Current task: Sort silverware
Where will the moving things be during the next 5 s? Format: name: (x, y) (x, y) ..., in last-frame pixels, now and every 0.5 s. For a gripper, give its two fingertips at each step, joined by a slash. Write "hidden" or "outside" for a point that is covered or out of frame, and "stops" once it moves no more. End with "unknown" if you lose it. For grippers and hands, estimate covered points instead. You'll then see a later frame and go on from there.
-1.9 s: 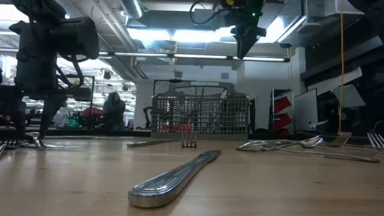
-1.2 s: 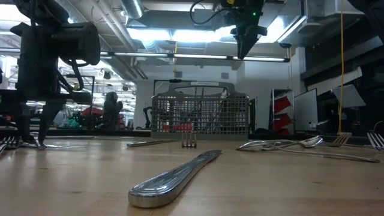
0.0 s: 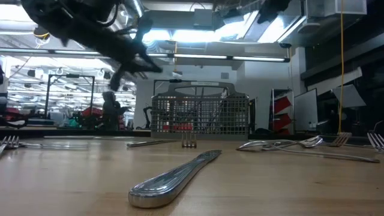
silver spoon: (140, 71) (200, 62) (209, 74) (215, 87) (216, 96) (220, 102) (224, 104) stops
silver spoon: (292, 143) (292, 143) (292, 143) (292, 143) (292, 143) (292, 143) (292, 143) (292, 143) (292, 143) (292, 143) (281, 142)
robot's left gripper: (163, 70)/(163, 70) (196, 48)/(196, 48) (205, 64)/(205, 64) (217, 80)/(219, 80) (217, 82)/(221, 81) (212, 76)/(217, 74) (207, 88)/(209, 84) (206, 93)/(207, 90) stops
robot's right gripper: (262, 18)/(260, 21) (267, 21)/(263, 26) (279, 35)/(273, 40) (281, 44)/(275, 49) (283, 47)/(278, 53) (290, 51)/(285, 57) (293, 94)/(295, 97) (305, 97)/(305, 100) (318, 129)/(319, 130) (319, 139)/(319, 140) (315, 144)/(315, 144)

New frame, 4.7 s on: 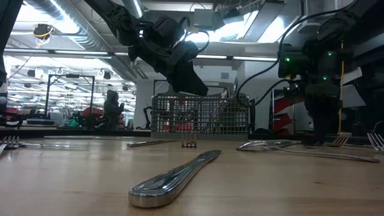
silver spoon: (292, 143) (274, 142) (256, 116) (239, 63) (230, 64) (222, 90) (219, 105) (217, 108) stops
silver fork: (307, 152) (299, 152) stops
robot's left gripper: (206, 95)/(207, 92) (206, 95)/(206, 92) (194, 89)/(195, 85) (188, 85)/(189, 82) (189, 85)/(189, 82) (188, 85)/(189, 82) (188, 85)/(189, 82) (169, 99)/(171, 94) (194, 91)/(191, 89) (199, 114)/(192, 119) (199, 128)/(189, 134)
robot's right gripper: (320, 142)/(320, 144) (310, 142)/(310, 142) (287, 105)/(287, 105) (265, 53)/(265, 53) (249, 48)/(249, 47) (236, 65)/(236, 64) (232, 70)/(230, 68) (240, 70)/(236, 64) (245, 63)/(242, 57) (248, 52)/(246, 47) (249, 54)/(248, 48)

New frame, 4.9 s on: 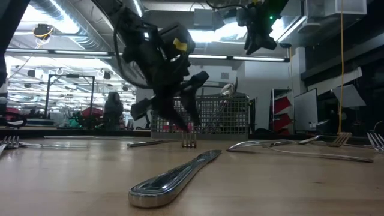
silver fork: (189, 140) (191, 140) (191, 140) (191, 140) (193, 141) (198, 142) stops
robot's left gripper: (198, 125)/(188, 132) (201, 135)/(190, 141) (205, 128)/(196, 135) (196, 135)/(185, 140) (196, 134)/(186, 140) (192, 144)/(183, 148) (194, 139)/(194, 139) (205, 131)/(201, 134) (205, 130)/(199, 134) (202, 136)/(197, 139) (201, 141)/(196, 145)
robot's right gripper: (249, 54)/(248, 48) (248, 55)/(246, 50) (248, 55)/(246, 50) (248, 55)/(246, 50) (249, 56)/(247, 51) (250, 58)/(248, 54) (253, 62)/(251, 59) stops

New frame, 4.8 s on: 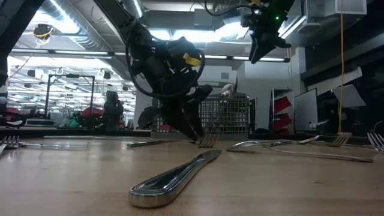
silver fork: (200, 142) (196, 142) (193, 141) (203, 121) (207, 86) (208, 58) (196, 80) (198, 95) (194, 104) (191, 111) (190, 112)
robot's left gripper: (202, 136)/(197, 139) (200, 143)/(195, 146) (186, 150)/(186, 150) (207, 123)/(207, 123) (222, 75)/(222, 75) (209, 53)/(209, 53) (202, 77)/(202, 77) (201, 92)/(201, 92) (199, 99)/(200, 99) (193, 81)/(196, 80) (181, 82)/(182, 80)
robot's right gripper: (254, 62)/(252, 59) (253, 62)/(251, 60) (253, 63)/(251, 60) (256, 56)/(254, 54) (266, 22)/(264, 24) (264, 49)/(261, 50) (265, 70)/(262, 75) (270, 79)/(267, 84) (270, 79)/(267, 84) (272, 72)/(267, 80) (275, 87)/(273, 95)

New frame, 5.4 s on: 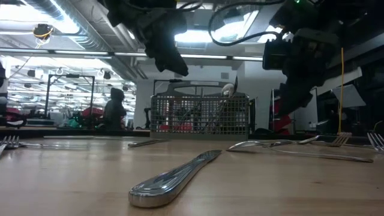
silver fork: (299, 152) (296, 152) (294, 151) (288, 148) (279, 143) (246, 89) (218, 37) (213, 49) (213, 58) (213, 63) (212, 67)
robot's left gripper: (186, 75)/(186, 71) (186, 72)/(186, 69) (186, 69)/(185, 66) (185, 66)/(184, 62) (180, 63)/(179, 60) (145, 30)/(145, 27) (112, 48)/(115, 47) (114, 59)/(116, 58) (118, 58)/(120, 57) (125, 57)/(129, 56) (161, 37)/(164, 34)
robot's right gripper: (283, 110)/(281, 118) (271, 134)/(271, 138) (268, 146)/(267, 148) (258, 154)/(259, 153) (253, 148)/(253, 148) (220, 86)/(221, 86) (208, 20)/(208, 21) (211, 38)/(211, 38) (209, 60)/(210, 60) stops

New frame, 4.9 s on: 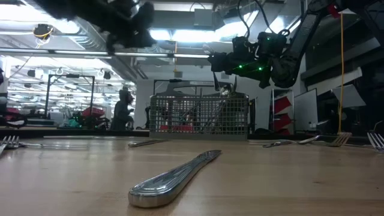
silver fork: (212, 67) (212, 67) (212, 67) (212, 68) (208, 69) (201, 72) (205, 70) (207, 90) (209, 100) (211, 106) (212, 107)
robot's left gripper: (154, 44)/(158, 42) (172, 40)/(176, 36) (196, 49)/(201, 44) (201, 50)/(206, 45) (204, 47)/(205, 46) (203, 50)/(203, 50) (206, 42)/(206, 42) (211, 66)/(211, 66) (214, 81)/(214, 80) (212, 70)/(216, 67) (217, 60)/(220, 56)
robot's right gripper: (210, 57)/(211, 57) (209, 57)/(210, 57) (208, 57)/(209, 58) (207, 57)/(208, 57) (207, 57)/(208, 57) (207, 53)/(211, 54) (210, 47)/(215, 48) (216, 49)/(221, 50) (236, 63)/(240, 63) (260, 93)/(260, 93) (279, 109)/(280, 109)

